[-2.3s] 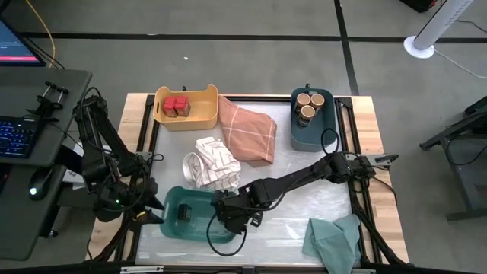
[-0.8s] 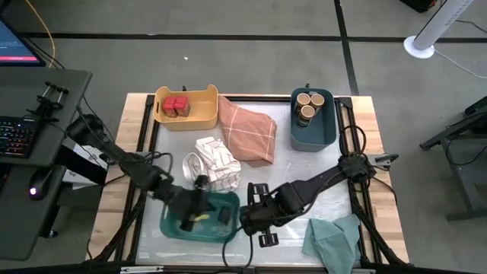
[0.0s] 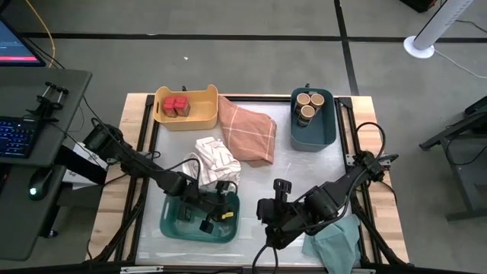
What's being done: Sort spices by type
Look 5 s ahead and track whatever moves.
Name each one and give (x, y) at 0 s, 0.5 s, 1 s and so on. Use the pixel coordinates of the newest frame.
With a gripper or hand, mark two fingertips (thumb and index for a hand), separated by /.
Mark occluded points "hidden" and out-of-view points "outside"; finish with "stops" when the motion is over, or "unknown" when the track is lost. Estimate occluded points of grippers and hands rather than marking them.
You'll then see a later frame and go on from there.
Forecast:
black spice container: (224, 215) (223, 216) (221, 216) (206, 213) (202, 214) hidden hidden hidden hidden (189, 215) (189, 215)
robot's left gripper: (233, 214)/(233, 214) (229, 213)/(229, 213) (223, 212)/(223, 212) (210, 209)/(210, 209) (207, 210)/(207, 210) (215, 216)/(215, 216) (211, 218)/(211, 218) (201, 221)/(201, 221) (203, 213)/(203, 213) (187, 169)/(187, 169) (181, 146)/(181, 146)
robot's right gripper: (262, 211)/(262, 211) (262, 210)/(262, 210) (262, 209)/(262, 209) (262, 208)/(262, 208) (261, 206)/(261, 206) (260, 204)/(260, 204) (259, 202)/(259, 202) (259, 202)/(259, 202) (259, 201)/(259, 201) (264, 182)/(264, 182) (288, 161)/(288, 161)

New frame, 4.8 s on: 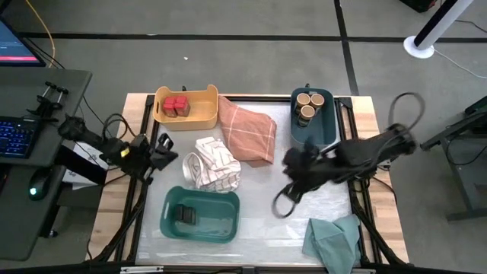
human hand: outside outside outside outside outside outside outside (9, 199)/(27, 190) (25, 185)/(40, 168) (27, 181)/(38, 170) (26, 181)/(37, 171)
robot's left gripper: (178, 157)/(178, 157) (191, 139)/(191, 139) (191, 135)/(191, 135) (188, 135)/(188, 135) (188, 138)/(188, 138) (190, 142)/(190, 142) stops
robot's right gripper: (283, 173)/(283, 173) (295, 151)/(295, 151) (296, 144)/(296, 144) (296, 149)/(296, 149) (309, 144)/(309, 144) (305, 149)/(305, 149) stops

